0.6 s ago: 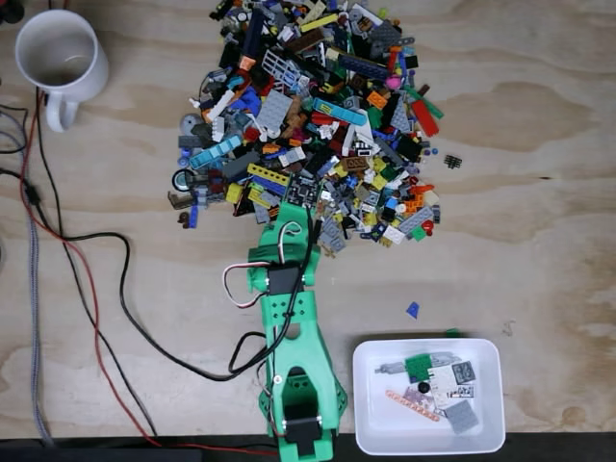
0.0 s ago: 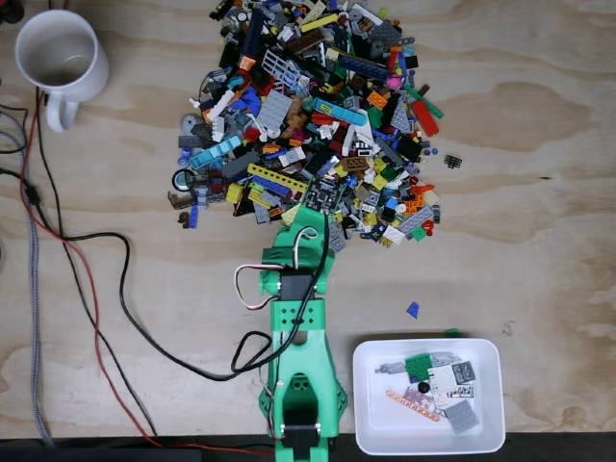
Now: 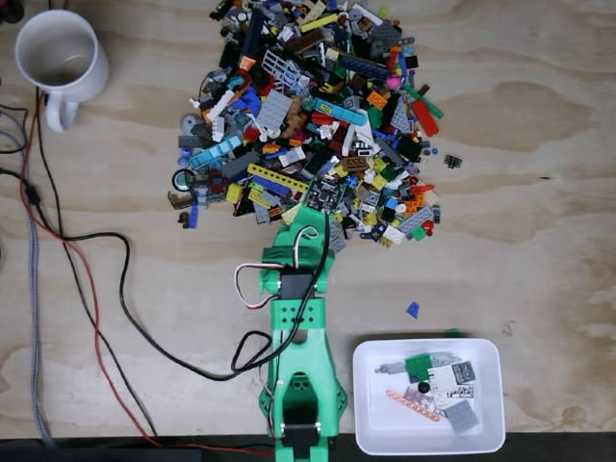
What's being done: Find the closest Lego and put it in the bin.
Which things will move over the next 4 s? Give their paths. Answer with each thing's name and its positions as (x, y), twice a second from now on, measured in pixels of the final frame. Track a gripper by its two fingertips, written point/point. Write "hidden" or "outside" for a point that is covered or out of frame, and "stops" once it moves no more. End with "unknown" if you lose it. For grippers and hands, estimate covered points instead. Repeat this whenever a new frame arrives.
long yellow Lego beam: (278, 178) (278, 178) (278, 178) (278, 178) hidden hidden (432, 344) hidden (423, 394)
gripper: (309, 242)/(301, 237) (306, 202)/(304, 187) (310, 194)/(310, 179) (307, 198)/(306, 187) (306, 202)/(306, 196) (351, 219)/(350, 213) (441, 345)/(442, 339) (446, 396)/(451, 374) (391, 269)/(391, 269)

